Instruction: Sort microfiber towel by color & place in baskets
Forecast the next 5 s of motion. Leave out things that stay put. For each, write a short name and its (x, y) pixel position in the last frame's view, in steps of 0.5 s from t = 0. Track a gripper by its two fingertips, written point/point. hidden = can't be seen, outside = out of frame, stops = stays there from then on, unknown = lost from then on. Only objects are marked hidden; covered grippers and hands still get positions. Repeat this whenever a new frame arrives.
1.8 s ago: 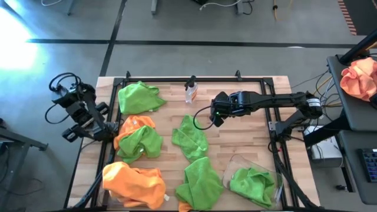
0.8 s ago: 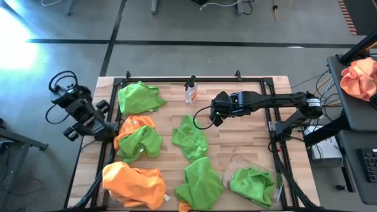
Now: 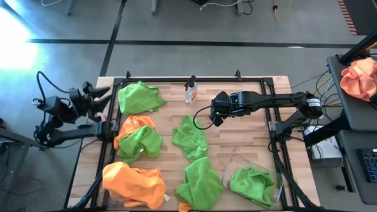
robot's left gripper: (111, 88)/(113, 95) (103, 80)/(107, 85) (96, 77)/(102, 80) (96, 77)/(102, 80) (95, 77)/(101, 80) (97, 79)/(103, 82) (101, 81)/(106, 85) (102, 82)/(106, 85) (113, 91)/(116, 96) (123, 90)/(126, 97) (127, 82)/(131, 90)
robot's right gripper: (221, 109)/(224, 107) (221, 109)/(223, 107) (221, 109)/(223, 107) (220, 109)/(222, 107) (219, 109)/(221, 107) (214, 107)/(216, 106) (216, 100)/(218, 98) (215, 101)/(217, 99) (212, 104)/(214, 102) (212, 103)/(213, 101) (201, 117)/(202, 115)

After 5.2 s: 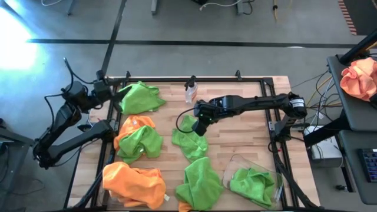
green microfiber towel: (191, 138) (191, 138) (191, 138) (191, 138) (191, 138) (191, 139) (191, 139) (190, 139) (194, 135) (202, 125) (211, 115)
robot's right gripper: (200, 121)/(201, 119) (199, 129)/(200, 128) (197, 132)/(199, 129) (200, 132)/(204, 127) (198, 133)/(202, 128) (199, 135)/(203, 130) (197, 139)/(201, 134) (198, 137)/(199, 135) (195, 134)/(196, 134) (206, 120)/(206, 120) (214, 104)/(214, 103)

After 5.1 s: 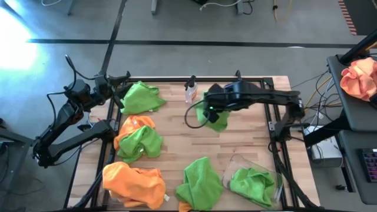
green microfiber towel: (213, 112) (224, 127) (232, 147) (238, 162) (244, 173) (249, 181) stops
robot's left gripper: (130, 77)/(134, 83) (130, 77)/(134, 83) (130, 77)/(134, 83) (130, 77)/(134, 83) (130, 77)/(134, 83) (130, 77)/(134, 82) (132, 78)/(136, 83) (135, 78)/(138, 83) (132, 76)/(135, 82) (130, 73)/(134, 80) (125, 71)/(130, 77)
robot's right gripper: (217, 102)/(218, 102) (229, 116)/(229, 116) (236, 142)/(236, 142) (255, 170)/(255, 169) (267, 183)/(268, 183) (264, 186)/(267, 182) (245, 170)/(249, 165) (230, 146)/(233, 141) (210, 150)/(213, 145) (200, 162)/(203, 157) (203, 174)/(205, 169)

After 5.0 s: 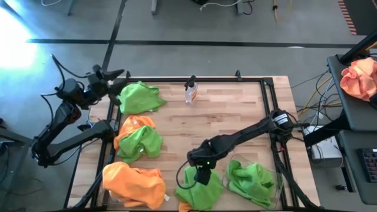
green microfiber towel: (200, 185) (200, 185) (200, 185) (201, 185) (201, 185) (201, 185) (200, 184) (201, 180) (204, 173) (210, 168) (218, 166)
robot's right gripper: (203, 174)/(205, 169) (203, 175)/(205, 170) (201, 177)/(202, 172) (202, 179)/(204, 174) (203, 179)/(204, 175) (201, 178)/(201, 177) (204, 174)/(204, 174) (208, 166)/(209, 166) (214, 164)/(214, 163) (220, 162)/(220, 162) (228, 161)/(228, 161)

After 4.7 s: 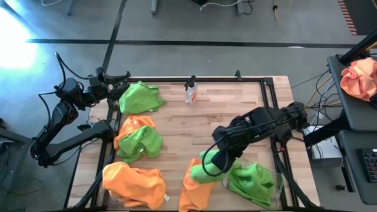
green microfiber towel: (213, 165) (221, 166) (233, 168) (239, 168) (241, 169) (240, 171) stops
robot's right gripper: (223, 161)/(223, 161) (230, 163)/(230, 163) (255, 165)/(256, 165) (268, 159)/(268, 159) (268, 173)/(268, 173) (261, 190)/(261, 189) (262, 189)/(263, 189) (257, 184)/(257, 183) (246, 174)/(246, 174) (244, 175)/(246, 173) (234, 165)/(238, 162)

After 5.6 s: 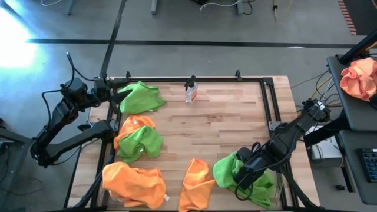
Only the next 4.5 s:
robot's left gripper: (130, 82)/(133, 89) (131, 83)/(134, 91) (133, 94)/(132, 102) (135, 100)/(134, 108) (137, 97)/(137, 106) (136, 91)/(137, 99) (134, 85)/(136, 92) (133, 84)/(136, 90) (133, 84)/(136, 91) (134, 87)/(136, 93)
robot's right gripper: (244, 179)/(249, 175) (227, 157)/(230, 152) (219, 147)/(222, 141) (218, 138)/(220, 132) (216, 131)/(219, 126) (215, 127)/(219, 123) (220, 121)/(223, 117) (211, 129)/(214, 125) (199, 151)/(201, 147) (206, 167)/(208, 162)

